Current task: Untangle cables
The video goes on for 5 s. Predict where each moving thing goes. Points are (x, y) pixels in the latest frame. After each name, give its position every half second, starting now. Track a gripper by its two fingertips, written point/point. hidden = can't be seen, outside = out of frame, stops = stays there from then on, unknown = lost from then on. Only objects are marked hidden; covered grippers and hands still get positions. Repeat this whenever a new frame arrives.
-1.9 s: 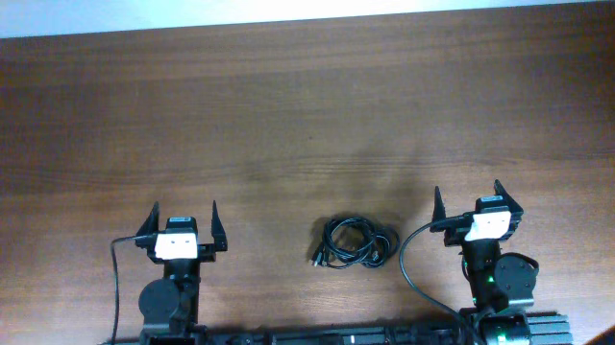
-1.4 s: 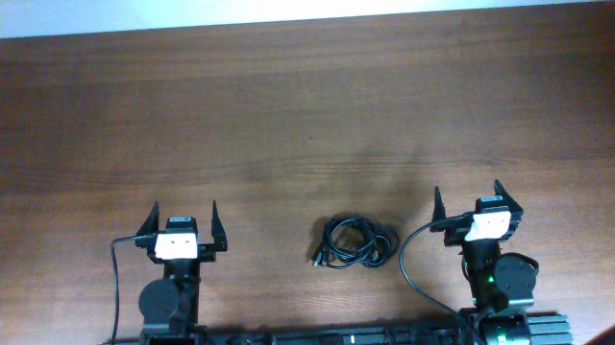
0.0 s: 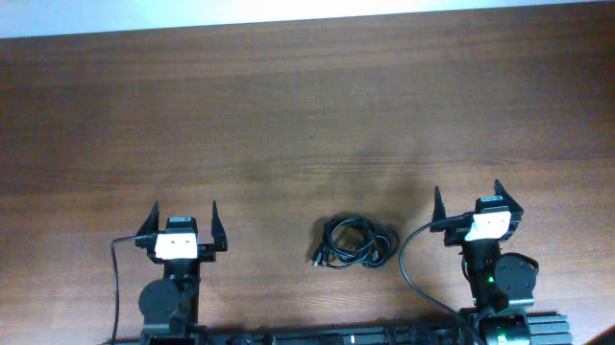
black cable bundle: (357, 242) (357, 242) (357, 242) (357, 242) (357, 242) (357, 242) (357, 242) (357, 242) (354, 240) (351, 238) (349, 228)
robot's left gripper: (160, 203)/(213, 202) (169, 202)/(221, 204) (166, 194)/(221, 201) (193, 169)/(243, 184) (263, 171)/(300, 197) (285, 178)/(318, 206) (319, 184)/(351, 215) (316, 196)/(349, 224) (317, 202)/(345, 235) (322, 212)/(339, 232) (331, 212)/(333, 213)

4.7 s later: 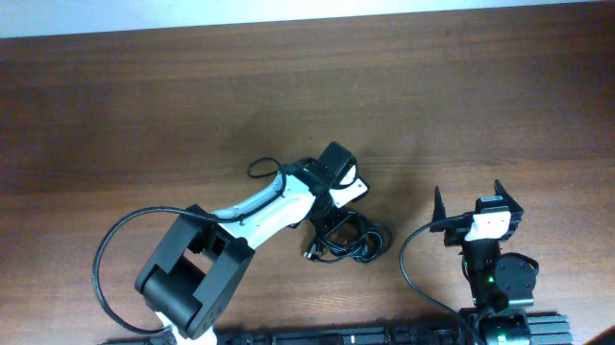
black cable bundle: (350, 238) (347, 213) (344, 174) (352, 132) (364, 140) (377, 147) (387, 155) (383, 165) (381, 172) (381, 169) (380, 163)
robot's left gripper: (329, 217)/(335, 223) (328, 201)/(330, 202) (319, 153)/(321, 155) (312, 112)/(315, 114) (330, 111)/(333, 113) (353, 121)/(355, 124) (367, 115)/(368, 118) (346, 117)/(347, 121) (366, 147)/(366, 151) (364, 142)/(364, 146) (359, 134)/(360, 138)
robot's right gripper: (439, 188)/(492, 182) (439, 188)/(492, 182) (439, 188)/(492, 182) (441, 185)/(494, 180) (443, 181)/(491, 178) (415, 160)/(457, 150) (389, 165)/(420, 148) (391, 161)/(422, 141) (391, 157)/(423, 137) (393, 150)/(427, 129) (394, 148)/(428, 127)

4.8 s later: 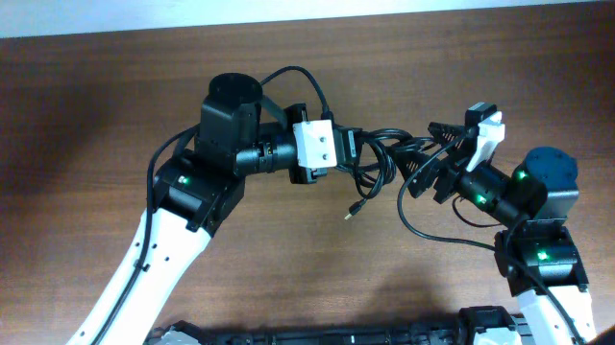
black cable bundle: (380, 164) (380, 162) (377, 152) (379, 156) (389, 135) (400, 108) (407, 91) (407, 89) (407, 88) (406, 85) (401, 82)
robot's left gripper: (360, 136)/(361, 140) (359, 134)/(359, 138) (357, 130)/(358, 134) (364, 133)/(365, 137) (356, 102)/(369, 166) (282, 77)/(322, 104) (313, 84)/(347, 95) (358, 92)/(383, 95) (364, 91)/(373, 91) (369, 88)/(377, 88) (373, 85)/(374, 85)
robot's right gripper: (394, 147)/(429, 127) (391, 149)/(423, 128) (403, 139)/(404, 139) (398, 136)/(411, 122) (403, 131)/(403, 131) (428, 100)/(428, 100) (436, 88)/(436, 87) (436, 87)/(437, 87) (436, 88)/(436, 88) (433, 90)/(433, 90) (431, 91)/(432, 91)

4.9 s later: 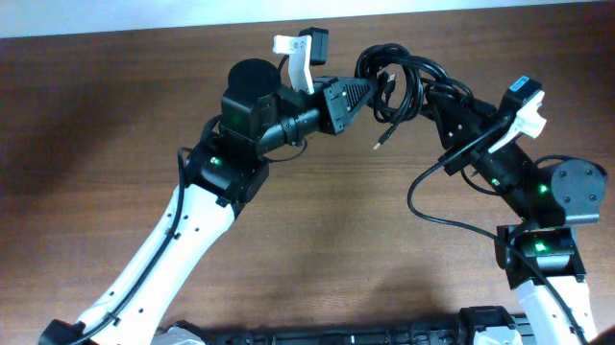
black cable bundle: (403, 82) (392, 81) (367, 117) (367, 138) (378, 141) (382, 141) (383, 138) (380, 123) (373, 115) (384, 135) (404, 171)
robot's left gripper: (373, 85)/(374, 85) (360, 82)/(361, 83) (333, 100)/(334, 101) (333, 113)/(334, 114) (358, 117)/(359, 119) (362, 118)/(363, 119) (360, 115)/(361, 115) (347, 106)/(349, 106) (341, 103)/(343, 103) (348, 109)/(350, 110) (383, 145)/(384, 146)
robot's right gripper: (432, 91)/(432, 91) (409, 111)/(445, 82) (397, 132)/(435, 103) (389, 154)/(420, 121) (401, 142)/(405, 137) (400, 143)/(407, 135) (406, 136)/(406, 136) (431, 125)/(431, 125) (432, 128)/(459, 123) (415, 131)/(451, 119) (429, 120)/(469, 113)

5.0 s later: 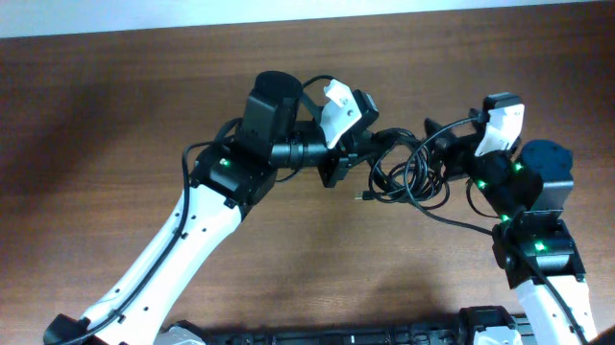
black cable bundle: (404, 171) (383, 157) (367, 132) (370, 139) (373, 148) (365, 149) (365, 152) (373, 158) (384, 166) (391, 175) (376, 158)
robot's left gripper: (383, 145)/(384, 146) (364, 131)/(365, 132) (343, 114)/(344, 114) (347, 117)/(348, 118) (360, 127)/(361, 128) (347, 120)/(348, 122) (351, 127)/(352, 128) (360, 132)/(360, 133) (373, 139)/(374, 141) (376, 151)/(376, 153) (359, 134)/(360, 135)
robot's right gripper: (429, 120)/(469, 113) (442, 124)/(485, 123) (415, 131)/(452, 120) (409, 130)/(443, 115) (400, 141)/(431, 121) (398, 145)/(427, 123) (395, 149)/(422, 122) (393, 152)/(419, 124) (393, 153)/(418, 125) (433, 108)/(473, 108) (410, 126)/(445, 118)

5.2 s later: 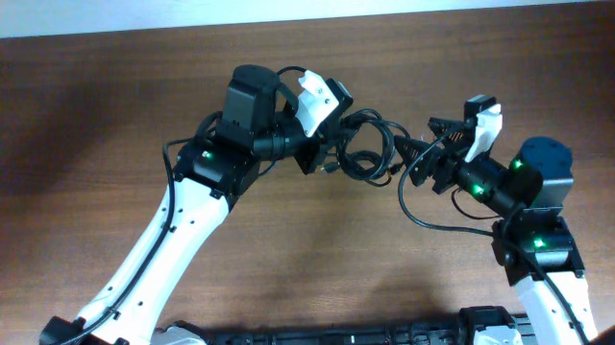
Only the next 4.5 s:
black cable bundle: (368, 149) (370, 162) (376, 169) (380, 174) (380, 175) (378, 174) (381, 184) (371, 169) (355, 143) (341, 126)
robot's left gripper: (351, 128)/(352, 129) (356, 138)/(357, 139) (362, 147)/(362, 148) (364, 153)/(364, 154) (365, 155)/(366, 157) (365, 152)/(365, 154) (375, 167)/(375, 168) (366, 151)/(367, 152) (329, 118)/(330, 119) (322, 110)/(323, 110)
robot's right gripper: (396, 139)/(427, 122) (393, 140)/(424, 115) (391, 144)/(421, 116) (390, 142)/(421, 110) (391, 135)/(422, 104) (386, 143)/(412, 111) (394, 135)/(428, 113) (412, 133)/(453, 125) (409, 142)/(449, 135) (387, 145)/(413, 131)

